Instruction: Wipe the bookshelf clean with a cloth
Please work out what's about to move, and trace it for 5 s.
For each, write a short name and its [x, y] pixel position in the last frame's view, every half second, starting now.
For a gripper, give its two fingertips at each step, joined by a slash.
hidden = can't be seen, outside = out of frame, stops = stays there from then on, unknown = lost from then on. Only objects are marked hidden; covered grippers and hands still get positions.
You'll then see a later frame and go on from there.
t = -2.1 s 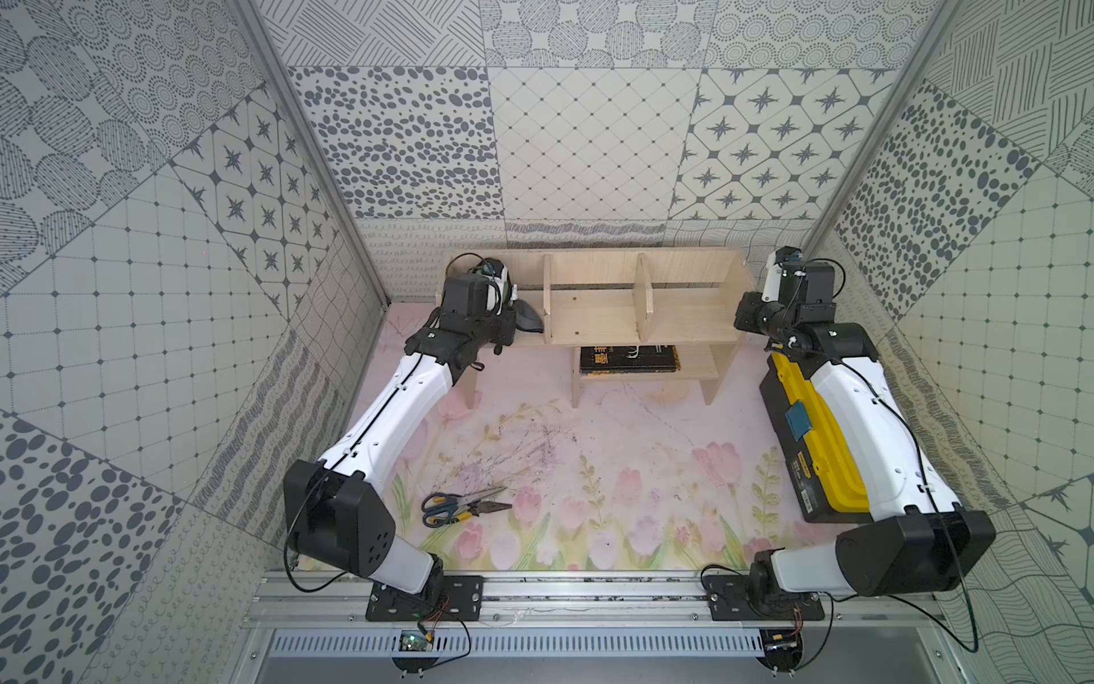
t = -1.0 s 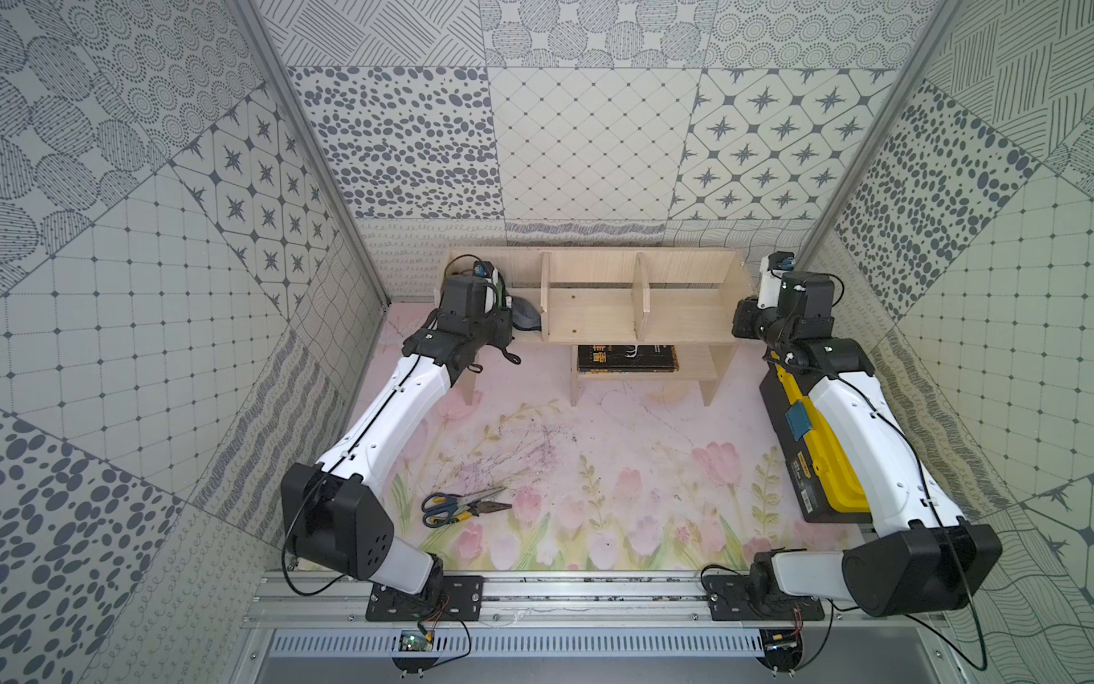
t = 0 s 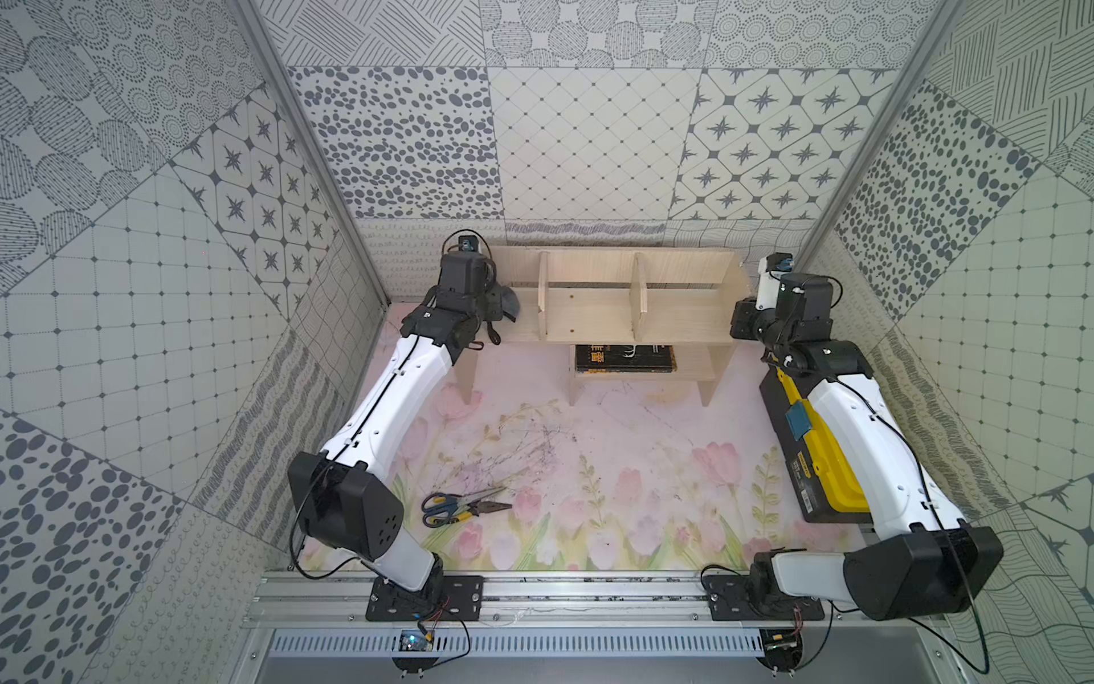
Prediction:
grey and green cloth: [491, 298] [516, 302] [506, 311] [500, 281] [489, 283] [493, 304] [474, 282] [476, 260] [521, 255] [554, 259] [556, 249]
robot's left gripper: [479, 290]/[483, 290] [531, 298]/[534, 299] [502, 316]/[506, 316] [518, 276]/[522, 276] [469, 290]/[473, 290] [488, 316]/[492, 316] [476, 261]/[481, 261] [452, 259]/[457, 258] [545, 253]/[549, 253] [556, 302]/[560, 303] [549, 254]/[553, 255]

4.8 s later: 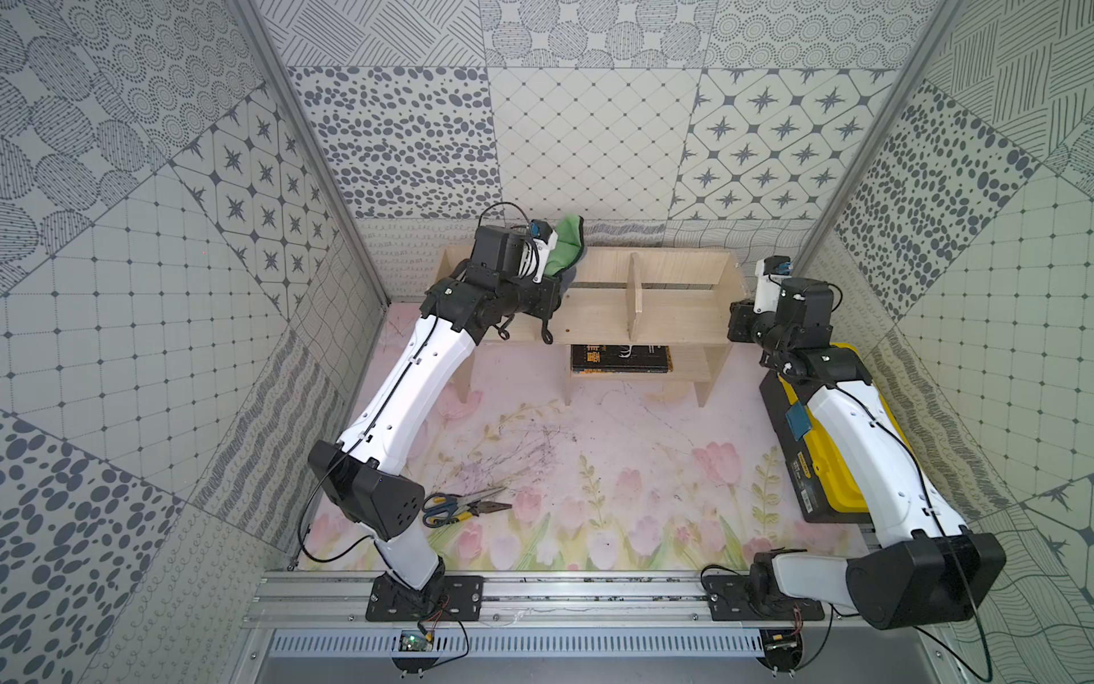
grey and green cloth: [559, 258] [552, 238] [597, 275] [594, 303] [585, 290] [613, 332] [607, 338] [623, 319] [653, 251] [668, 238] [708, 243]
robot's left gripper: [553, 287]/[557, 288] [563, 249]/[567, 249] [605, 292]/[609, 293] [593, 331]/[597, 332] [588, 297]/[592, 299] [608, 338]/[609, 341] [606, 335]/[606, 338] [589, 308]/[594, 325] [437, 263]/[483, 258] [425, 305]/[454, 299] [444, 310]/[450, 309]
robot's right gripper: [728, 306]/[736, 307] [729, 306]/[737, 307] [729, 306]/[737, 307] [729, 307]/[737, 307] [717, 289]/[757, 292] [649, 301]/[670, 282] [614, 347]/[618, 321] [619, 317]/[621, 315] [652, 245]/[655, 246] [686, 237]/[690, 238] [709, 238]/[714, 238]

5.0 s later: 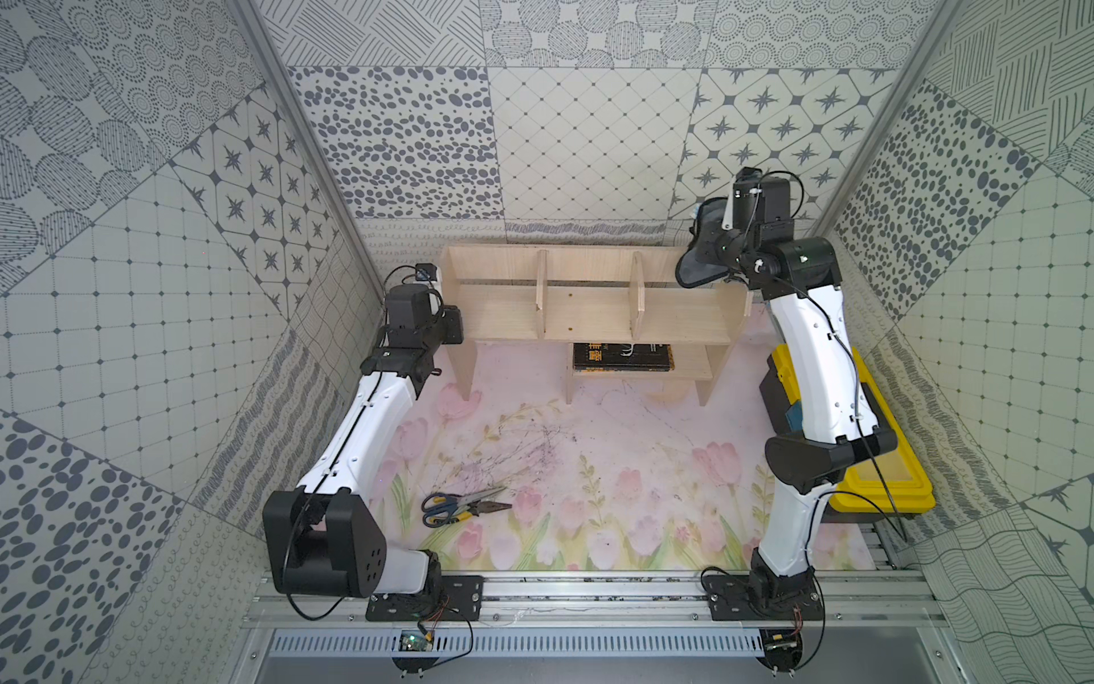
grey and green cloth: [708, 243] [646, 248] [740, 265] [696, 303] [683, 306] [673, 304] [719, 294] [712, 235] [631, 237] [635, 265] [657, 246]
robot's right gripper: [709, 238]/[714, 238] [656, 248]/[660, 248] [751, 269]/[756, 270] [685, 308]/[690, 308] [710, 313]/[715, 314] [661, 291]/[665, 291] [722, 294]/[727, 295] [722, 228]/[727, 228] [630, 241]/[635, 241] [642, 272]/[647, 271] [662, 247]/[667, 247]

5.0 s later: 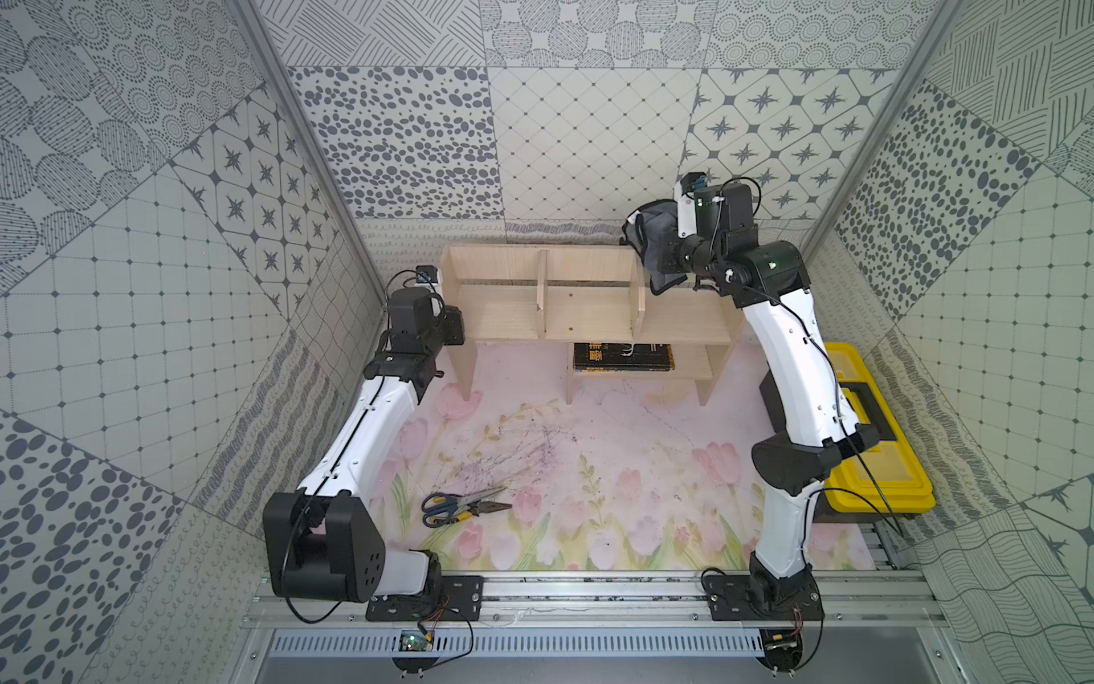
grey and green cloth: [658, 245] [727, 263] [728, 289] [675, 309] [691, 302] [667, 310] [713, 313] [735, 255] [691, 296] [592, 276] [579, 321]
robot's right gripper: [666, 243]/[671, 243] [744, 259]/[750, 260] [731, 290]/[736, 291] [663, 318]/[667, 318] [698, 306]/[703, 306] [658, 311]/[662, 312] [718, 314]/[723, 315] [742, 260]/[748, 261] [695, 295]/[701, 295] [593, 252]/[598, 251] [575, 327]/[580, 326]

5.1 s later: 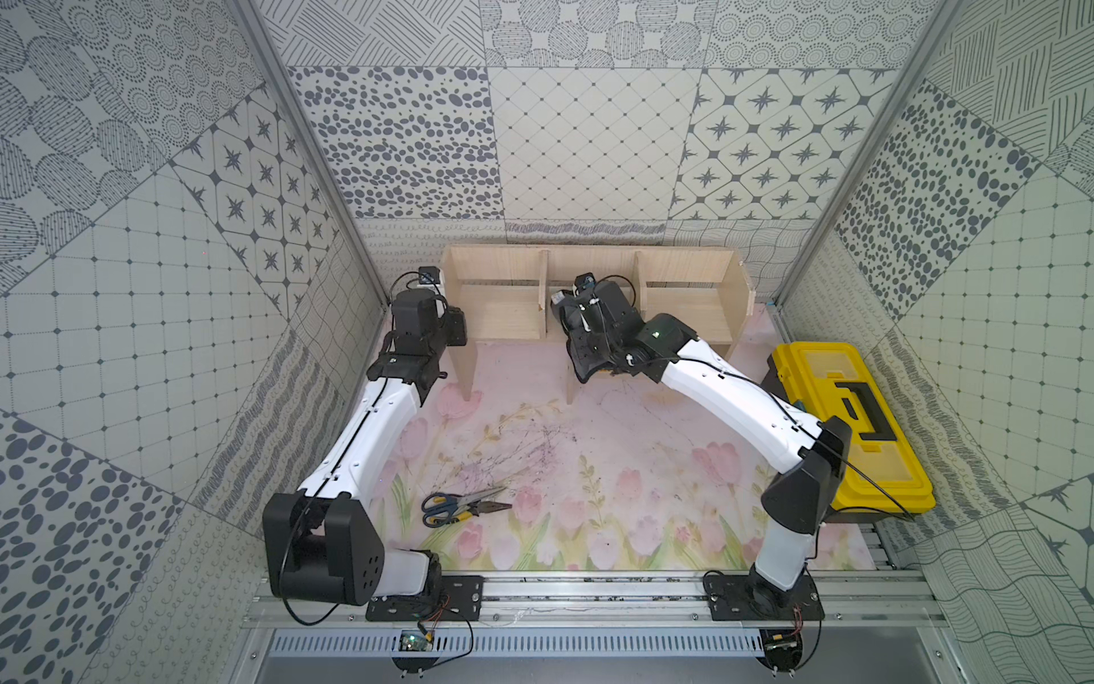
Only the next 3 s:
grey and green cloth: [581, 333] [627, 419] [612, 472] stops
robot's left gripper: [448, 310]/[455, 310] [459, 308]/[466, 308] [420, 319]/[467, 308] [447, 384]/[491, 377] [420, 406]/[465, 396] [414, 423]/[455, 412] [436, 416]/[476, 409]
robot's right gripper: [583, 335]/[588, 334] [630, 416]/[635, 414] [607, 452]/[646, 445] [684, 417]/[727, 420] [741, 403]/[787, 423] [712, 394]/[752, 402] [707, 388]/[748, 393]

